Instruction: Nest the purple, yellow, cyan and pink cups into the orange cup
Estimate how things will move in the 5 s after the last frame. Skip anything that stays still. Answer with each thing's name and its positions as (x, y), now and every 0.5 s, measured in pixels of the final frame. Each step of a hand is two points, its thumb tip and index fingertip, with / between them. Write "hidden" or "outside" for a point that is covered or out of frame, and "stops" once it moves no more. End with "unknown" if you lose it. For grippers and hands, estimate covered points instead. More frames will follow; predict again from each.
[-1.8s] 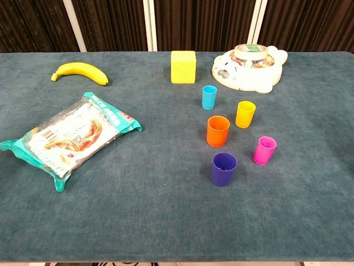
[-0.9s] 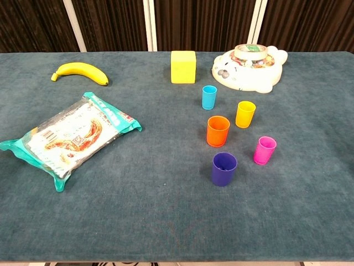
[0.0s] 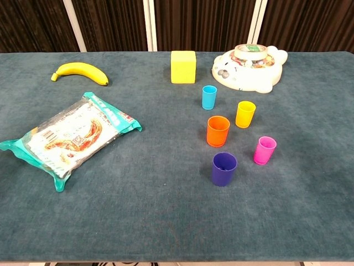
purple cup: (224, 169) (224, 169) (224, 169) (224, 169) (224, 169) (224, 169) (224, 169) (222, 168) (224, 152) (225, 120) (225, 104)
right robot hand: outside outside (292, 150)/(245, 95) (264, 171)/(221, 125) (253, 177)/(214, 138) (243, 178)/(212, 149) (237, 175)/(213, 153) (232, 171)/(213, 154) (234, 154)/(215, 136) (235, 120)/(218, 103) (233, 104)/(219, 88)

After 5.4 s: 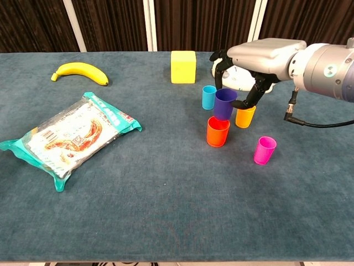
purple cup: (225, 104) (224, 111) (222, 119) (218, 131) stops
right robot hand: (233, 104)/(218, 89) (231, 110)/(218, 95) (231, 117)/(214, 99) (232, 123)/(206, 92) (243, 111)/(218, 80) (257, 110)/(237, 86) (259, 116)/(242, 97) (256, 118)/(241, 102) (249, 117)/(238, 105) (247, 117)/(237, 107) (245, 116)/(236, 107)

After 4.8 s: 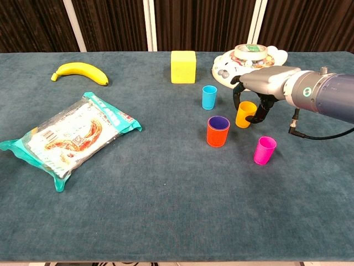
yellow cup: (246, 115) (242, 110) (225, 98) (209, 89) (218, 97) (224, 105) (226, 109) (228, 115) (222, 125) (218, 130) (218, 130)
right robot hand: (247, 118)/(238, 109) (243, 114)/(234, 104) (228, 101)/(216, 92) (211, 93)/(199, 83) (220, 101)/(208, 91) (227, 110)/(214, 100) (229, 114)/(217, 104) (230, 121)/(218, 111) (227, 126)/(208, 109) (222, 118)/(200, 94) (223, 99)/(200, 70)

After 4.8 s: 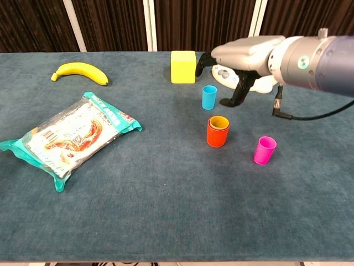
cyan cup: (209, 98) (209, 98) (209, 98) (209, 98) (209, 98) (209, 98) (209, 98) (207, 97) (204, 80) (214, 78) (231, 94)
right robot hand: (221, 102)/(197, 75) (226, 95)/(203, 63) (210, 95)/(194, 70) (208, 101)/(197, 86) (214, 101)/(207, 86) (212, 100)/(207, 86) (210, 99)/(206, 86) (208, 97)/(205, 86) (206, 79)/(201, 68) (218, 76)/(209, 63) (236, 94)/(225, 83)

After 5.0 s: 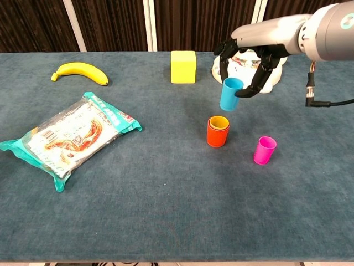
cyan cup: (231, 94) (229, 105) (227, 111) (223, 119) (218, 129) stops
pink cup: (264, 150) (264, 150) (264, 150) (264, 150) (264, 150) (264, 150) (264, 150) (264, 150) (264, 150) (264, 150) (261, 143)
right robot hand: (236, 94)/(225, 83) (233, 106)/(223, 94) (231, 113)/(220, 102) (229, 118)/(216, 104) (238, 121)/(213, 92) (277, 135)/(246, 106) (283, 158)/(252, 128) (273, 159)/(250, 136) (269, 157)/(253, 143) (267, 155)/(255, 144) (264, 147)/(253, 138)

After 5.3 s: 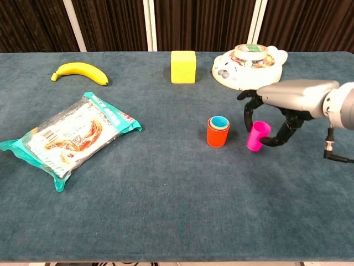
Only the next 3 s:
pink cup: (258, 136) (233, 100) (223, 102) (226, 109) (225, 116) (218, 128) (218, 128)
right robot hand: (261, 140)/(249, 131) (235, 103)/(225, 95) (224, 105)/(215, 98) (227, 113)/(218, 105) (228, 118)/(216, 109) (228, 119)/(208, 98) (236, 103)/(213, 75)

